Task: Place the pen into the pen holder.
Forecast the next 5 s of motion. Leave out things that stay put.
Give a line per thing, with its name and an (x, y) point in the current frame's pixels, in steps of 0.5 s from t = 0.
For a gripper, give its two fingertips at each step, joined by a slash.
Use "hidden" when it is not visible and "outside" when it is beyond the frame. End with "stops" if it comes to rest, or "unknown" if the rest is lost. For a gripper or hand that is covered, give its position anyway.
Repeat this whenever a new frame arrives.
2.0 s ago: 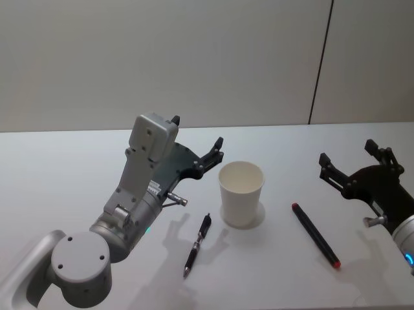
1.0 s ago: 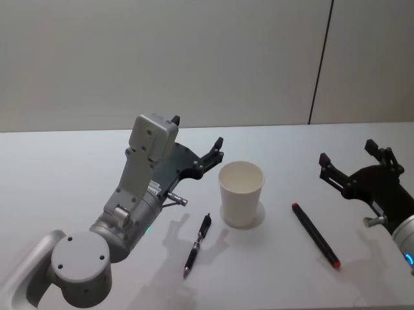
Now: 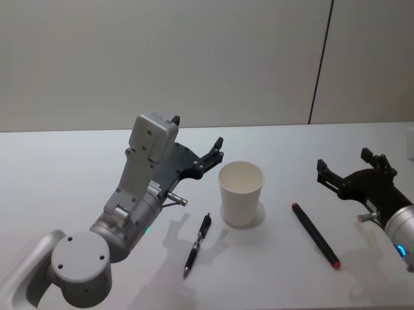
black marker with red ends: (316, 236) (316, 236) (316, 236) (316, 236) (316, 236) (316, 234) (316, 228) (317, 221) (316, 199) (310, 169) (296, 139)
robot's right gripper: (319, 164)/(361, 152) (313, 180)/(353, 170) (306, 200)/(344, 189) (298, 214)/(335, 205) (292, 221)/(328, 212) (297, 224)/(319, 219) (305, 224)/(312, 223) (308, 213)/(314, 212) (308, 186)/(315, 185) (303, 158)/(309, 156) (289, 129)/(296, 126)

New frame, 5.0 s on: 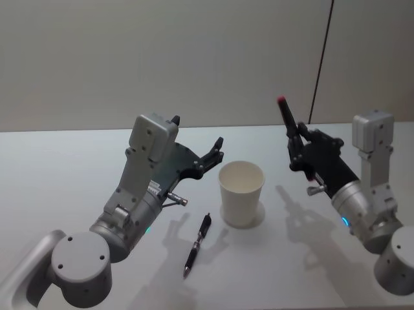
black marker with red ends: (296, 139) (273, 133) (250, 128) (238, 140) (234, 164) (229, 188) (233, 188) (237, 187) stops
robot's right gripper: (289, 129)/(296, 126) (260, 110)/(267, 107) (241, 115)/(247, 111) (231, 125)/(237, 121) (223, 131)/(235, 124) (215, 135)/(242, 120) (220, 129)/(253, 113) (243, 117)/(279, 105) (290, 119)/(329, 114) (323, 138)/(365, 134) (334, 144)/(377, 141)

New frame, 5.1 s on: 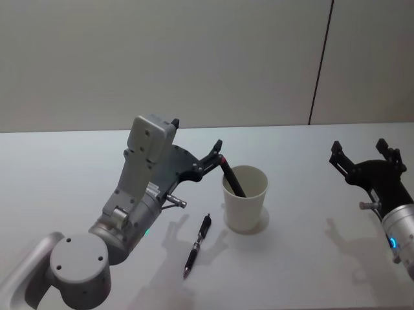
black and silver click pen: (197, 245) (197, 245) (197, 245) (197, 245) (197, 245) (197, 245) (197, 245) (198, 245) (198, 245) (186, 227) (167, 196)
robot's left gripper: (175, 123)/(216, 143) (173, 141)/(213, 158) (176, 171)/(214, 184) (180, 204)/(217, 215) (180, 229)/(217, 240) (174, 243)/(210, 259) (174, 248)/(203, 261) (182, 255)/(194, 261) (185, 259)/(190, 261) (176, 250)/(181, 252) (155, 214)/(160, 217)

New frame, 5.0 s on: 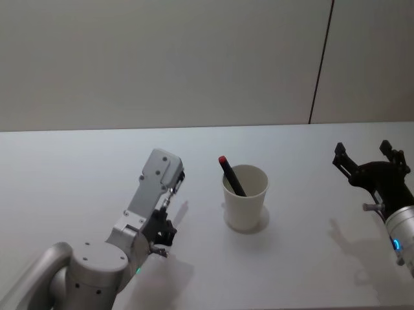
black and silver click pen: (168, 199) (161, 163) (172, 129) (202, 109) (238, 97) (256, 93) (261, 92) stops
robot's left gripper: (155, 216)/(161, 219) (142, 185)/(148, 187) (154, 155)/(160, 158) (185, 133)/(191, 136) (219, 121)/(225, 125) (233, 117)/(239, 122) (237, 116)/(243, 121) stops
robot's right gripper: (338, 147)/(381, 144) (338, 147)/(381, 144) (338, 147)/(381, 144) (338, 147)/(381, 144) (338, 147)/(381, 144) (338, 147)/(381, 144) (329, 135)/(371, 130) (322, 107)/(361, 102) (317, 79)/(347, 77) (300, 67)/(325, 67) (276, 68)/(302, 66)

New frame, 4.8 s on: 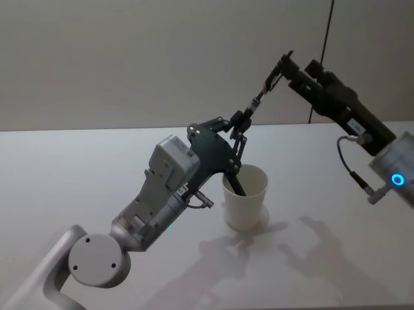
black and silver click pen: (263, 92) (263, 92) (263, 93) (263, 93) (264, 90) (267, 86) (271, 92) (275, 105) (278, 117) (275, 126) (272, 135)
robot's left gripper: (239, 116)/(244, 121) (239, 116)/(244, 121) (239, 116)/(244, 121) (239, 116)/(244, 121) (234, 109)/(252, 124) (225, 101)/(261, 132) stops
robot's right gripper: (283, 66)/(308, 65) (265, 71)/(289, 68) (264, 72)/(277, 70) (269, 72)/(273, 71) (270, 68)/(274, 67) (271, 64)/(276, 63) (281, 63)/(285, 62) (291, 75)/(295, 74) (280, 99)/(285, 97) (270, 119)/(275, 116) (268, 126)/(273, 123)

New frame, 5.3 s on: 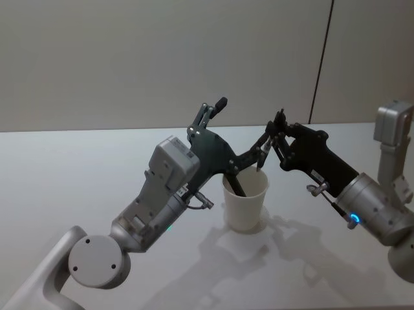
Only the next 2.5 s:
black and silver click pen: (270, 140) (272, 138) (269, 143) (266, 152) (244, 181) (239, 183)
robot's right gripper: (269, 125)/(274, 122) (270, 124)/(275, 120) (266, 130)/(272, 126) (262, 139)/(268, 135) (254, 143)/(273, 130) (250, 147)/(283, 125)

